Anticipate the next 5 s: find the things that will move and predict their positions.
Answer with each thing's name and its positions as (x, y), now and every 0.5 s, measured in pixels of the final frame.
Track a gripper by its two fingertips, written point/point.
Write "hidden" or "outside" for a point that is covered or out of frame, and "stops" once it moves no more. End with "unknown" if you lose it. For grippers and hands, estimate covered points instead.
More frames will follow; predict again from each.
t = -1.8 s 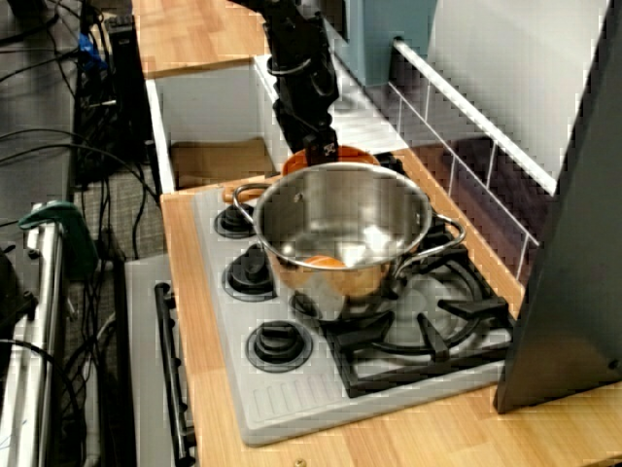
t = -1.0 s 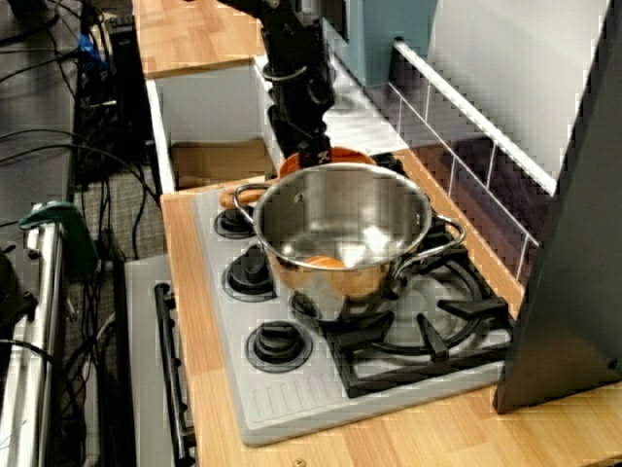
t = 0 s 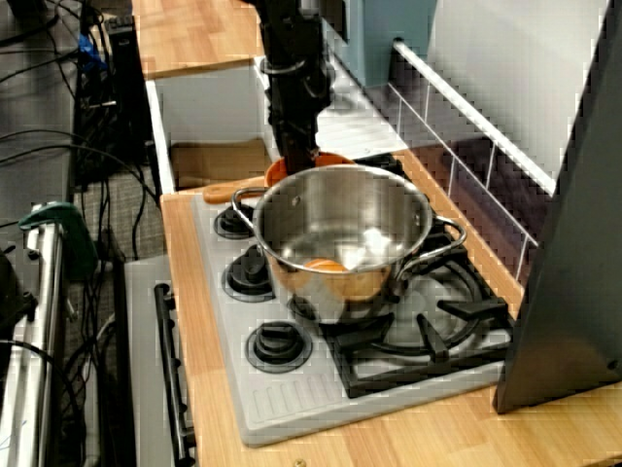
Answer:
orange frying pan: (294, 183) (299, 150) (297, 124) (296, 97) (299, 80) (302, 67) (299, 58) (298, 63) (304, 97) (310, 127) (312, 145)
black robot gripper: (301, 174)/(297, 166) (299, 140)/(294, 131) (296, 111)/(292, 103) (293, 82)/(289, 74) (294, 63)/(290, 56) (294, 48)/(290, 43) (290, 38)/(285, 33) (292, 46)/(287, 40) (301, 80)/(296, 73) (309, 112)/(304, 104) (313, 132)/(307, 124)

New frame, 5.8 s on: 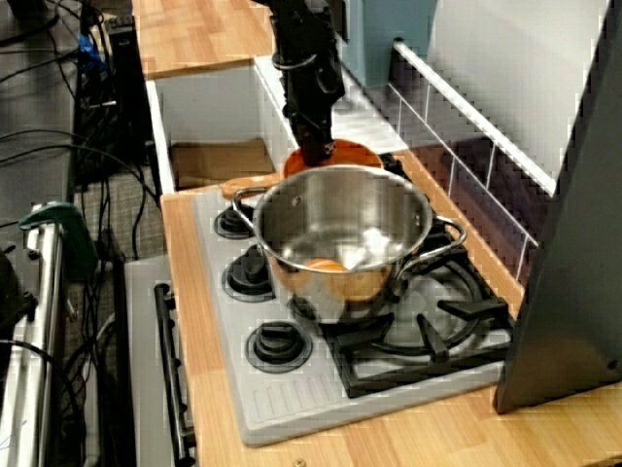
black robot gripper: (319, 163)/(313, 155) (317, 170)/(300, 154) (308, 152)/(284, 130) (277, 146)/(256, 126) (247, 151)/(229, 130) (241, 166)/(226, 145) (252, 188)/(237, 165) (260, 200)/(246, 179) (265, 205)/(253, 185) (263, 200)/(255, 185) (262, 190)/(255, 175)

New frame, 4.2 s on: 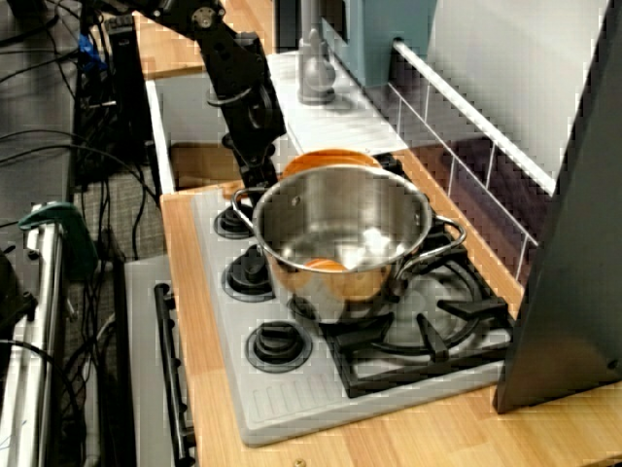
orange frying pan: (314, 181) (311, 174) (310, 159) (300, 125) (288, 106) (281, 106) (281, 103) (288, 112) (290, 123) (289, 126) (293, 108)
black robot gripper: (264, 204)/(256, 188) (262, 198)/(255, 183) (262, 183)/(256, 168) (249, 152)/(243, 138) (235, 141)/(229, 126) (224, 154)/(233, 140) (221, 159)/(235, 144) (227, 173)/(242, 157) (227, 181)/(243, 165) (229, 178)/(242, 164) (241, 156)/(242, 141)

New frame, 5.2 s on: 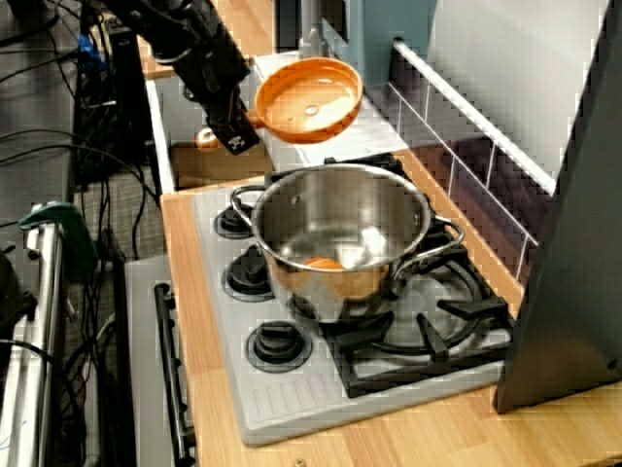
orange frying pan: (294, 103) (303, 132) (313, 150) (316, 157) (319, 164) (321, 166) stops
black robot gripper: (244, 151)/(242, 135) (253, 169)/(249, 154) (269, 190)/(263, 174) (272, 195)/(265, 179) (275, 201)/(267, 184) (276, 196)/(265, 176) (277, 183)/(259, 159) (259, 144)/(239, 125) (244, 121)/(225, 102) (234, 114)/(218, 96) (259, 131)/(242, 111)

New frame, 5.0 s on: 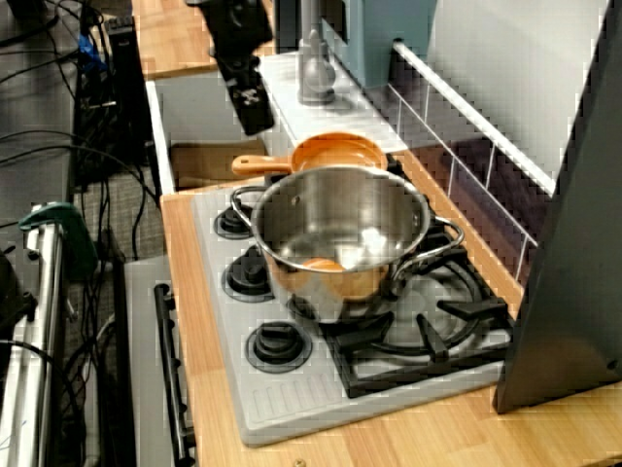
black robot gripper: (259, 131)/(242, 111) (283, 136)/(265, 114) (295, 154)/(277, 128) (312, 163)/(292, 137) (322, 152)/(298, 127) (326, 148)/(302, 124) (330, 144)/(305, 121) (333, 142)/(308, 119) (330, 150)/(306, 126) (329, 166)/(306, 141) (327, 163)/(310, 145)

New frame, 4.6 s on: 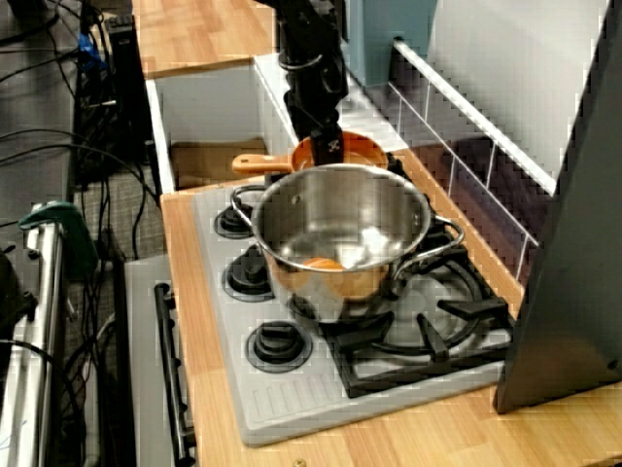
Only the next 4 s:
orange frying pan: (324, 165) (324, 165) (325, 165) (315, 151) (306, 136) (299, 114) (294, 87) (289, 64) (283, 39)
black robot gripper: (329, 169)/(306, 145) (326, 162)/(311, 145) (323, 154)/(315, 145) (315, 139)/(308, 130) (306, 124)/(301, 116) (300, 103)/(295, 95) (295, 78)/(291, 71) (291, 57)/(286, 51) (284, 34)/(279, 28)

